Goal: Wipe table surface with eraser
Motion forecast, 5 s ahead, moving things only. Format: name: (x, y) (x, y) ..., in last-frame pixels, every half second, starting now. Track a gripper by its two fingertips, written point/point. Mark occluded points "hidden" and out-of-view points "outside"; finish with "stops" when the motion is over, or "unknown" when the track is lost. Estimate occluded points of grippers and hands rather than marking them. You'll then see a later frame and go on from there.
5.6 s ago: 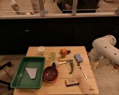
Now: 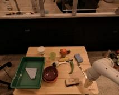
rectangular whiteboard eraser: (72, 82) (72, 82) (72, 82) (73, 82) (73, 82) (73, 82) (74, 82) (74, 82) (75, 82) stops
robot's right gripper: (85, 87)/(84, 72) (85, 88)/(84, 74) (84, 90)/(83, 76) (83, 90)/(82, 75) (80, 90)/(78, 75) (77, 90)/(73, 75) (74, 89)/(70, 75) (75, 86)/(72, 77) (74, 85)/(72, 79) (75, 80)/(75, 80) (76, 80)/(76, 79)

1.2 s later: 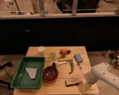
rectangular whiteboard eraser: (72, 82) (73, 82) (73, 82) (74, 82) (74, 82) (74, 82) (75, 82) (75, 82) (76, 82) (76, 82) (77, 81)
robot's right gripper: (84, 90)/(83, 76) (81, 90)/(80, 75) (79, 90)/(76, 75) (76, 90)/(72, 75) (74, 89)/(70, 75) (74, 85)/(72, 78) (74, 83)/(73, 80) (75, 80)/(75, 79) (77, 80)/(76, 79) (78, 79)/(78, 78) (80, 79)/(79, 78)

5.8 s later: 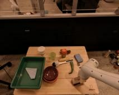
rectangular whiteboard eraser: (78, 81) (75, 82) (75, 85) (77, 85) (78, 84) (75, 81) (69, 84) (75, 85) (75, 82) (72, 84) (73, 87)
robot's right gripper: (79, 79)/(79, 78) (76, 79)/(75, 78) (76, 84)/(75, 83) (79, 84)/(78, 83) (80, 82)/(79, 82) (77, 79)/(76, 79) (71, 81)/(71, 80) (77, 84)/(76, 83) (77, 79)/(76, 79) (73, 81)/(72, 80) (76, 85)/(76, 84)

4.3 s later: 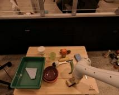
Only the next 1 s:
rectangular whiteboard eraser: (72, 82) (72, 87) (74, 87)
robot's right gripper: (74, 79)/(74, 78) (74, 84)/(73, 84) (77, 84)/(76, 84)

